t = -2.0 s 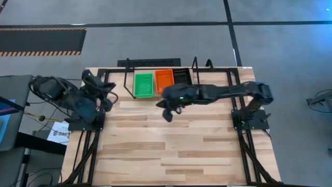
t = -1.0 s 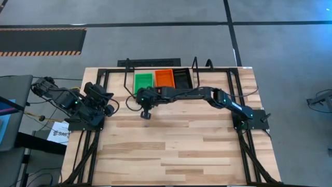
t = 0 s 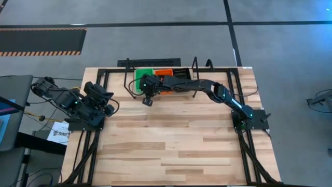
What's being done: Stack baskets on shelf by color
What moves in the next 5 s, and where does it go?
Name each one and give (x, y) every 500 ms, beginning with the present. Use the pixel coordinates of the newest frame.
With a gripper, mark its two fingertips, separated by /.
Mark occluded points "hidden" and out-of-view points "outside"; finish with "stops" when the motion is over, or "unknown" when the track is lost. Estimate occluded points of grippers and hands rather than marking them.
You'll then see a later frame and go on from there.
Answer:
robot's left gripper: (113, 94)/(113, 94) (113, 94)/(113, 94) (113, 94)/(113, 94) (113, 94)/(113, 94) (113, 94)/(113, 94) (113, 94)/(113, 94) (113, 96)/(113, 96) (121, 106)/(121, 106) (116, 98)/(116, 98) (114, 92)/(114, 92) (121, 93)/(121, 93)
robot's right gripper: (144, 92)/(144, 92) (148, 89)/(148, 89) (175, 84)/(175, 84) (172, 101)/(172, 101) (164, 95)/(164, 95) (158, 91)/(158, 91) (162, 82)/(162, 82) (197, 74)/(197, 74) (217, 93)/(217, 93) (224, 91)/(224, 91) (227, 93)/(227, 93)

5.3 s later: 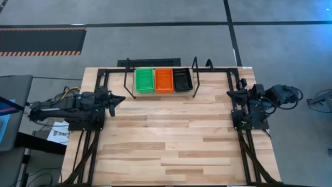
robot's right gripper: (228, 94)/(228, 94) (213, 98)/(213, 98) (214, 95)/(214, 94) (218, 94)/(218, 93) (218, 100)/(218, 99) (217, 103)/(217, 101) (214, 106)/(214, 104) (209, 109)/(209, 107) stops

